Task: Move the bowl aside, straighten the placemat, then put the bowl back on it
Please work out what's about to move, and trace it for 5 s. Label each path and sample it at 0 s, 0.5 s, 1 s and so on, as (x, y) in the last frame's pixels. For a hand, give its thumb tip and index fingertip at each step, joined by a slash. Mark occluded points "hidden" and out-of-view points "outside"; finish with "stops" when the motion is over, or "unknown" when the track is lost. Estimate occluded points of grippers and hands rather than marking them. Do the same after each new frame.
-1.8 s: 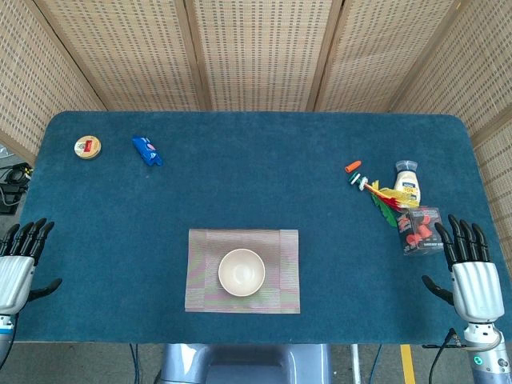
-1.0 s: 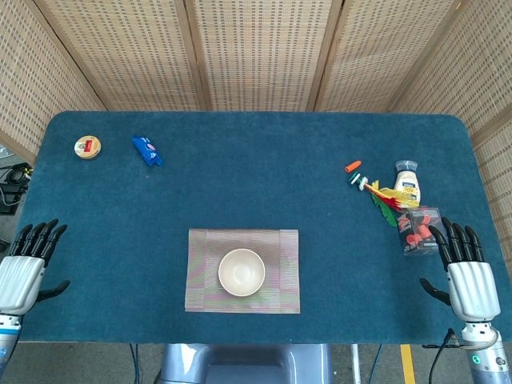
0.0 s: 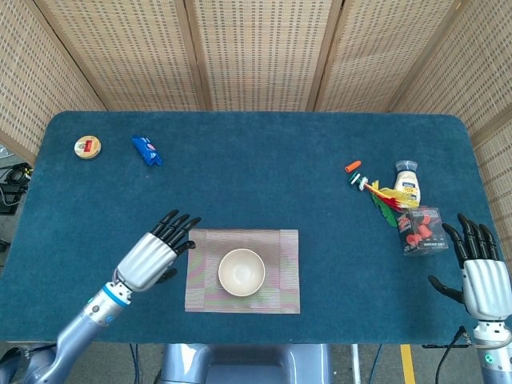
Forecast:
cream bowl: (242, 272) (242, 272) (242, 272) (241, 272) (232, 265) (194, 241) (134, 229) (109, 226) (104, 228) stops
left robot hand: (176, 270)/(194, 246) (210, 272)/(222, 264) (218, 275)/(227, 268) (226, 276)/(233, 271) (220, 269)/(226, 264) (182, 247)/(187, 242) (121, 239)/(125, 232) (98, 242)/(103, 231) (84, 244)/(92, 222) (111, 258)/(122, 231) (156, 286)/(167, 266)
right robot hand: (429, 277)/(443, 224) (431, 275)/(446, 223) (428, 276)/(443, 224) (427, 276)/(441, 224) (427, 276)/(441, 224) (425, 278)/(438, 226) (419, 281)/(428, 229) (417, 282)/(426, 231) (416, 282)/(425, 231) (417, 282)/(427, 230) (420, 281)/(432, 229)

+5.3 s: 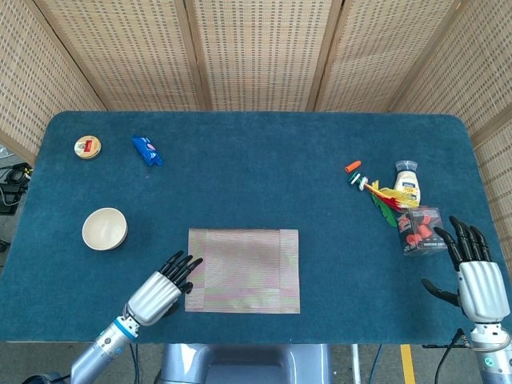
beige woven placemat: (242, 270) (242, 270) (242, 270) (244, 270) (244, 270) (245, 269) (245, 269) (243, 269) (242, 265) (237, 249) (233, 228)
left robot hand: (178, 303)/(190, 290) (179, 302)/(189, 290) (187, 304)/(196, 294) (193, 303)/(200, 297) (194, 303)/(201, 298) (197, 301)/(204, 296) (196, 293)/(203, 287) (194, 279)/(200, 273) (195, 219)/(199, 212) (186, 175)/(190, 168) (168, 167)/(175, 145)

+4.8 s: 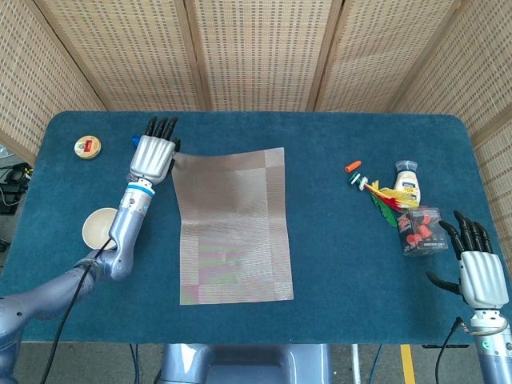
left robot hand: (174, 158)/(178, 150) (160, 180)/(170, 137) (112, 235)/(114, 182) (71, 279)/(62, 226) (60, 286)/(49, 233) (62, 286)/(52, 234) stops
right robot hand: (427, 273)/(440, 222) (423, 274)/(433, 224) (414, 278)/(420, 227) (400, 282)/(402, 232) (344, 289)/(332, 242) (300, 299)/(282, 254) (295, 304)/(276, 257) (294, 307)/(277, 260) (290, 301)/(276, 253) (282, 294)/(271, 258) (279, 288)/(277, 273)

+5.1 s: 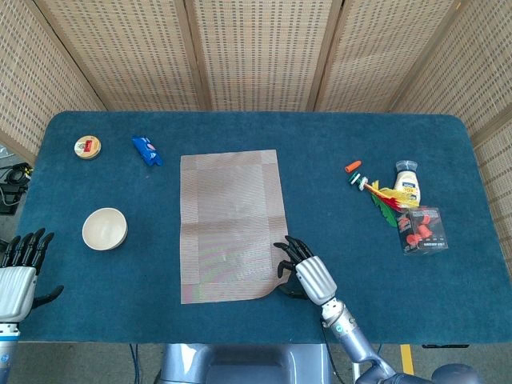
beige woven placemat: (233, 227) (233, 227) (235, 226) (253, 239) (269, 247) (289, 243) (296, 239) stops
left robot hand: (62, 286)/(54, 234) (63, 286)/(54, 234) (65, 287)/(56, 234) (66, 288)/(57, 234) (65, 288)/(56, 234) (65, 286)/(55, 233) (65, 285)/(55, 233) (64, 285)/(54, 232) (67, 283)/(57, 230) (86, 265)/(82, 212) (129, 239)/(139, 188)
right robot hand: (278, 286)/(279, 276) (279, 284)/(281, 279) (288, 284)/(290, 278) (320, 289)/(320, 284) (344, 285)/(346, 280) (376, 256)/(378, 251) (382, 232)/(383, 226) (380, 217)/(381, 203) (390, 226)/(393, 178) (408, 246)/(426, 194) (415, 259)/(439, 206)

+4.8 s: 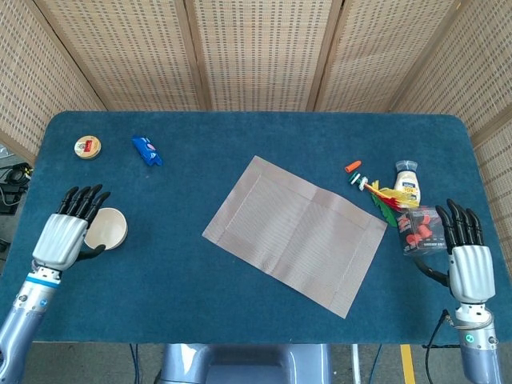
beige woven placemat: (294, 235) (294, 235) (294, 235) (294, 235) (294, 235) (295, 235) (295, 235) (296, 236) (292, 235) (283, 242) (274, 251)
left robot hand: (105, 246)/(110, 193) (165, 228)/(183, 181) (192, 233)/(217, 192) (205, 235)/(228, 200) (210, 235)/(233, 203) (215, 232)/(237, 205) (217, 228)/(233, 208) (221, 225)/(229, 213) (216, 224)/(223, 213) (209, 243)/(216, 233) (204, 268)/(211, 260)
right robot hand: (414, 259)/(437, 206) (417, 259)/(442, 206) (418, 258)/(446, 204) (419, 257)/(446, 203) (420, 256)/(450, 202) (421, 255)/(451, 202) (419, 256)/(449, 202) (418, 257)/(447, 203) (416, 260)/(446, 204) (412, 263)/(440, 207) (410, 265)/(438, 210)

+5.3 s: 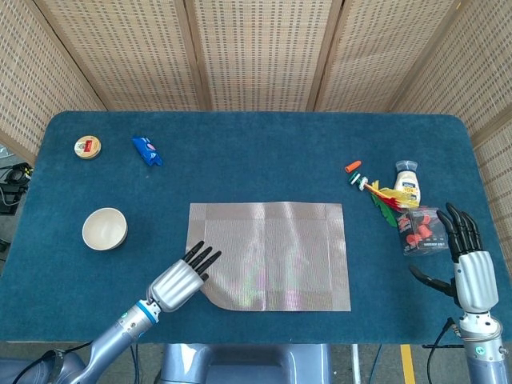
cream bowl: (105, 229) (105, 229) (105, 229) (105, 229) (105, 229) (105, 229) (106, 228) (111, 227) (121, 226) (174, 230) (218, 238)
left robot hand: (201, 284)/(208, 277) (204, 292)/(213, 284) (197, 294)/(221, 270) (148, 277)/(167, 246) (87, 255)/(98, 215) (86, 258)/(93, 231) (100, 250)/(104, 237) (103, 250)/(104, 243) (112, 250)/(113, 243) (162, 252)/(165, 244) (204, 256)/(208, 249)
right robot hand: (410, 266)/(438, 211) (410, 266)/(438, 211) (409, 267)/(437, 212) (405, 270)/(431, 215) (400, 274)/(422, 219) (398, 274)/(422, 220) (399, 275)/(421, 221) (399, 275)/(421, 221) (400, 276)/(422, 221) (403, 275)/(428, 219) (406, 274)/(433, 218)

